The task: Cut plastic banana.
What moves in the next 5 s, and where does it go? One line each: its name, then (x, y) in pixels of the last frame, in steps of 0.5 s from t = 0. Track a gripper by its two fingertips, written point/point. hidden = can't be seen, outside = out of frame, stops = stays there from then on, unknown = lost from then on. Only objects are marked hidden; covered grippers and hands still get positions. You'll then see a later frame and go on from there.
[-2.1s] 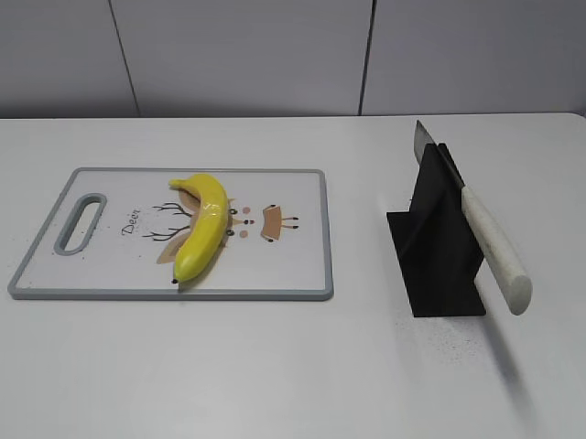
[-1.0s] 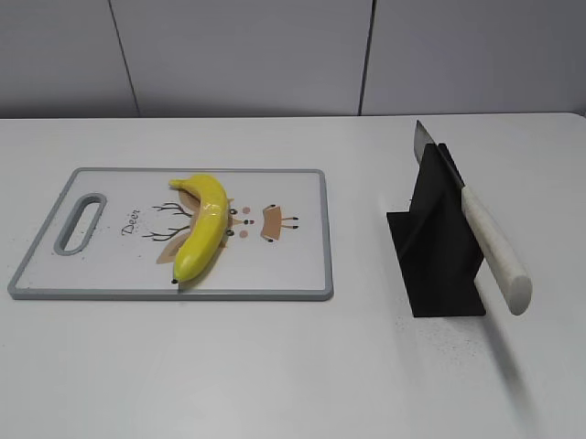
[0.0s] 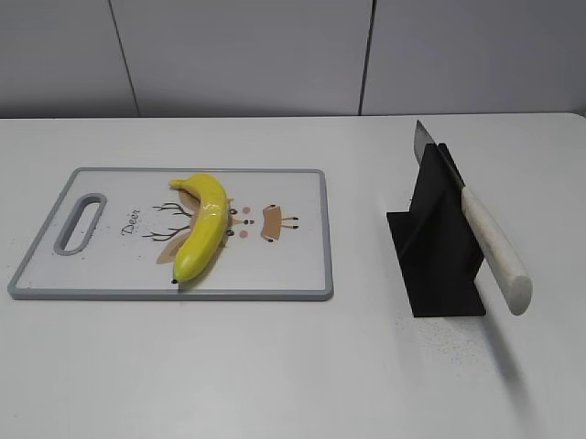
knife with white handle: (472, 215) (472, 215) (472, 215) (472, 215) (476, 212) (494, 197) (505, 166) (494, 104) (482, 41) (443, 37) (371, 47)
robot's right gripper: outside outside (580, 249)/outside (481, 253)/(541, 243) (477, 283)/(498, 280) (496, 260)/(517, 258) (514, 214)/(535, 212) (522, 91)/(544, 91) (526, 59)/(547, 56) (492, 78)/(506, 69) (418, 55)/(427, 45)

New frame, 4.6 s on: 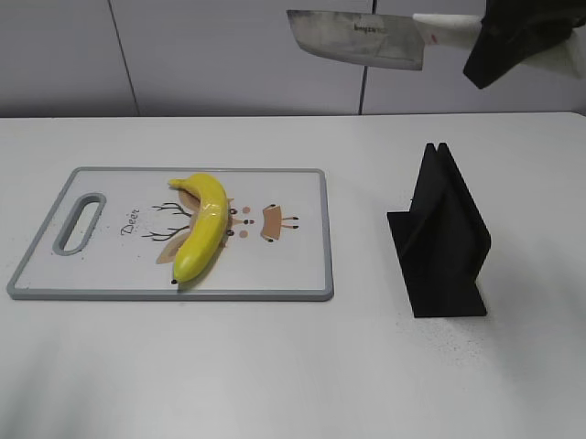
knife with white handle: (433, 41) (356, 48) (278, 55) (232, 75) (224, 76) (218, 79) (228, 132) (242, 193) (242, 191) (240, 135) (253, 104)
robot's left gripper: outside outside outside/(60, 28) (109, 32)/(108, 71) (122, 54)/(123, 89) (123, 85)/(123, 87) (148, 127)/(148, 129) (169, 206)/(169, 207) (169, 204)/(169, 205) (158, 145)/(158, 146) (160, 75)/(165, 113)
robot's right gripper: (480, 73)/(493, 64) (402, 56)/(410, 46) (355, 72)/(358, 60) (322, 91)/(322, 79) (308, 95)/(308, 82) (301, 84)/(302, 71) (305, 132)/(305, 120) (308, 214)/(309, 205) (308, 210)/(309, 200) (311, 154)/(313, 143) (314, 124)/(316, 114)

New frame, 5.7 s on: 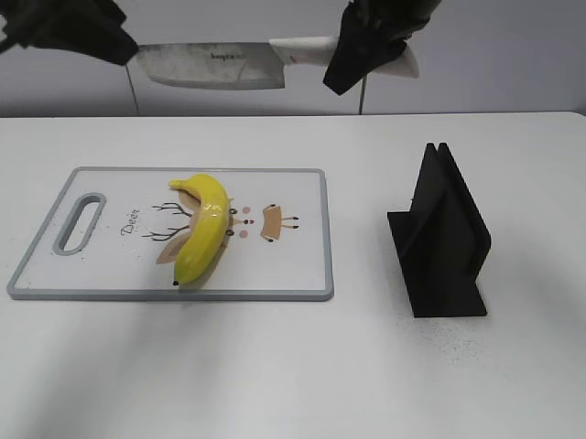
knife with white handle: (272, 62) (340, 48) (407, 34) (462, 108) (499, 165) (513, 165) (520, 170) (508, 186) (500, 197) (492, 208) (486, 218)
robot's left gripper: (123, 24)/(132, 62) outside/(12, 27) outside outside outside stops
robot's right gripper: (332, 84)/(338, 74) (371, 27)/(385, 23) (429, 57)/(446, 55) (487, 148)/(506, 145) (531, 226)/(551, 223) (547, 195)/(568, 196) (523, 211)/(544, 213) (509, 211)/(530, 213) (512, 208)/(534, 210) (493, 243)/(513, 245) (490, 245)/(513, 246)

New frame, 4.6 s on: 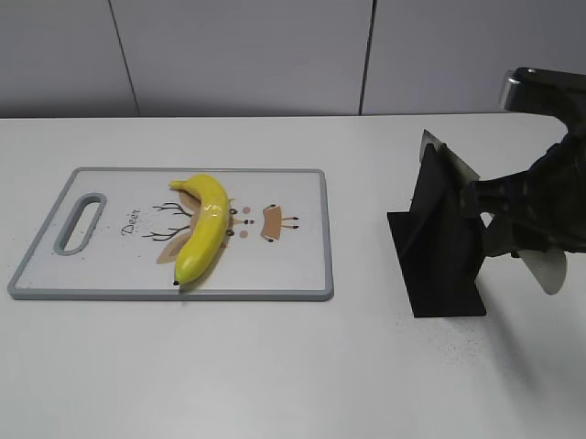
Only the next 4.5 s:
knife with white handle: (490, 211) (484, 221) (478, 230) stops
robot's right gripper: (492, 244)/(512, 245) (478, 242)/(522, 245) (464, 216)/(528, 218) (531, 233)/outside outside outside outside outside outside outside

